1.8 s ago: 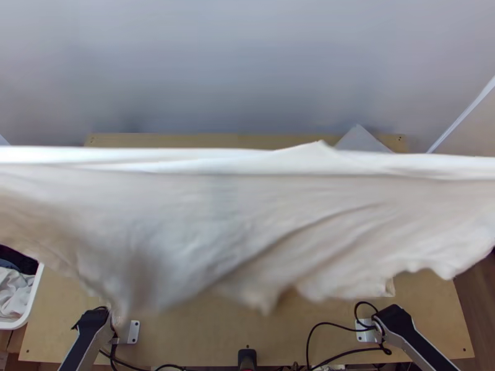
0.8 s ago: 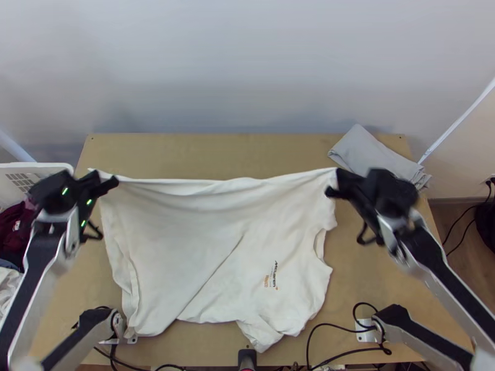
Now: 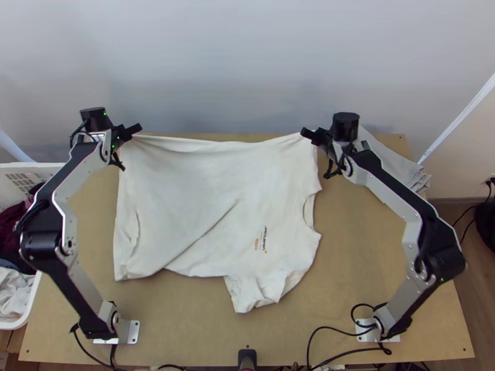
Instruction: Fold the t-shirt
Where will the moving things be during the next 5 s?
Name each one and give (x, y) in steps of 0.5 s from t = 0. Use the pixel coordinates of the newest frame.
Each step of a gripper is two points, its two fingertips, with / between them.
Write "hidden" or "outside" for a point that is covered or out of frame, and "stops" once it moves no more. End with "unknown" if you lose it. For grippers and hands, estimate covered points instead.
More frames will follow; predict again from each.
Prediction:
robot's left gripper: (116, 132)/(136, 124) (121, 122)/(121, 122) (98, 105)/(98, 105) (92, 108)/(92, 108) (88, 112)/(88, 112) (86, 115)/(86, 115) (86, 116)/(86, 116) (84, 115)/(84, 115) (94, 136)/(94, 136) (115, 225)/(115, 225) (108, 267)/(108, 267)
robot's right gripper: (317, 128)/(317, 128) (327, 124)/(327, 124) (344, 191)/(344, 191) (322, 275)/(322, 275) (298, 283)/(298, 283) (288, 277)/(288, 277) (287, 277)/(287, 277) (289, 272)/(289, 272) (294, 270)/(294, 270) (298, 264)/(298, 264) (299, 261)/(299, 261)

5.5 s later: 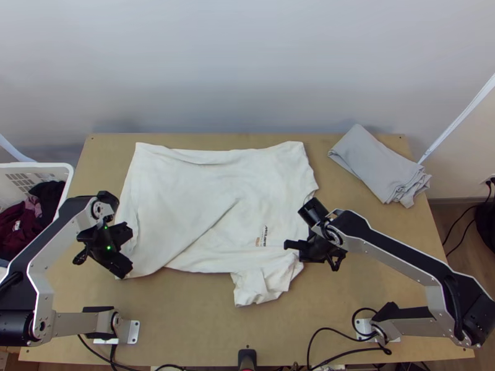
white printed t-shirt: (217, 213) (217, 213) (219, 201) (222, 189) (224, 182) stops
robot's left gripper: (118, 272)/(118, 272) (126, 273)/(126, 273) (121, 226)/(121, 226) (89, 184)/(120, 189) (96, 180)/(126, 184) (130, 181)/(151, 185) (134, 162)/(154, 163) (141, 163)/(141, 163) (141, 174)/(141, 174) (143, 176)/(143, 176) (144, 172)/(144, 172)
robot's right gripper: (300, 258)/(300, 258) (301, 254)/(301, 254) (312, 230)/(312, 230) (318, 182)/(318, 182) (317, 171)/(317, 171) (310, 178)/(310, 178) (303, 189)/(303, 189) (298, 190)/(298, 190) stops

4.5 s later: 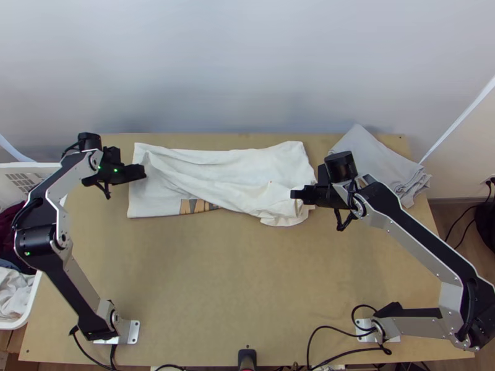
white printed t-shirt: (223, 182) (223, 182) (223, 182) (221, 176) (215, 161) (206, 129) (212, 105) (247, 182) (234, 288) (226, 276) (234, 266)
robot's left gripper: (143, 176)/(143, 176) (144, 172)/(144, 172) (145, 170)/(145, 170) (128, 154)/(128, 154) (83, 119)/(109, 111) (29, 81)/(63, 69) outside outside outside (46, 200)/(73, 194) (92, 182)/(115, 174)
robot's right gripper: (298, 192)/(298, 192) (298, 192)/(298, 192) (299, 191)/(299, 191) (313, 179)/(313, 179) (321, 140)/(321, 140) (344, 60)/(344, 60) outside outside outside (363, 215)/(363, 215) (331, 179)/(331, 179)

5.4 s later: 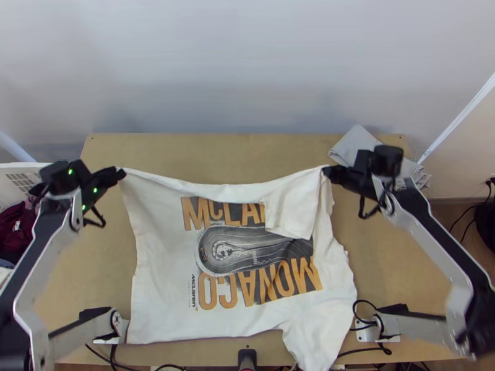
white printed t-shirt: (237, 260) (238, 234) (241, 220) (242, 220) (243, 225) (243, 228) stops
robot's left gripper: (117, 164)/(117, 164) (123, 144)/(127, 142) (122, 141)/(144, 130) (130, 152)/(151, 141) (124, 166)/(145, 154) (136, 182)/(139, 180) (143, 194)/(143, 194) (137, 200)/(137, 200) (134, 201)/(134, 201) (133, 210)/(133, 210) (123, 267)/(123, 267)
robot's right gripper: (323, 163)/(323, 163) (319, 143)/(319, 143) (318, 135)/(318, 135) (322, 151)/(322, 151) (326, 163)/(326, 163) (326, 182)/(326, 182) (329, 189)/(329, 189) (345, 247)/(345, 247) (339, 274)/(339, 274) (334, 278)/(334, 278) (332, 278)/(332, 278)

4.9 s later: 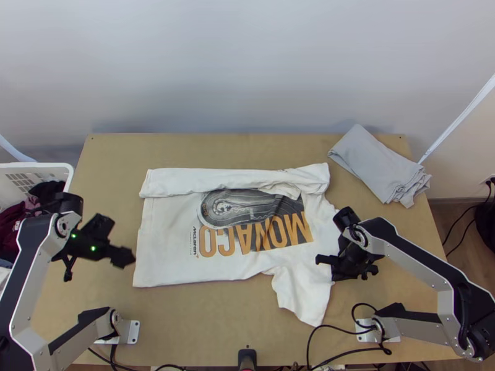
white printed t-shirt: (243, 230) (243, 230) (243, 230) (243, 228) (243, 226) (243, 219) (242, 206) (240, 198) (239, 194) stops
robot's left gripper: (126, 258)/(126, 258) (130, 287)/(130, 287) (138, 285)/(138, 285) (132, 281)/(132, 281) (121, 260)/(141, 275) (121, 235)/(143, 249) (120, 208)/(140, 217) (131, 187)/(135, 189) (127, 169)/(150, 175) (151, 183)/(151, 183) (152, 190)/(152, 190)
robot's right gripper: (332, 278)/(332, 278) (331, 276)/(331, 276) (330, 274)/(330, 274) (336, 274)/(336, 274) (338, 261)/(338, 261) (341, 241)/(341, 241) (340, 209)/(340, 209) (333, 183)/(333, 183) (327, 163)/(327, 163) (324, 165)/(324, 165) (321, 178)/(321, 178)

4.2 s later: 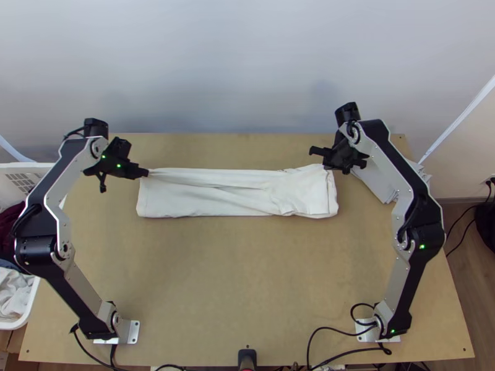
white printed t-shirt: (239, 192) (239, 192) (239, 192) (239, 192) (239, 192) (239, 192) (227, 193) (197, 193) (185, 193) (199, 191) (213, 190)
robot's left gripper: (134, 171)/(153, 176) (153, 189)/(153, 189) (149, 188)/(149, 188) (131, 178)/(131, 178) (141, 191)/(141, 191) (150, 193)/(150, 193) (169, 192)/(169, 192) (140, 192)/(140, 192) (108, 190)/(108, 190) (160, 177)/(160, 177) (210, 174)/(210, 174)
robot's right gripper: (326, 166)/(326, 166) (323, 172)/(323, 172) (321, 178)/(321, 178) (324, 156)/(324, 156) (317, 150)/(317, 150) (322, 136)/(322, 136) stops

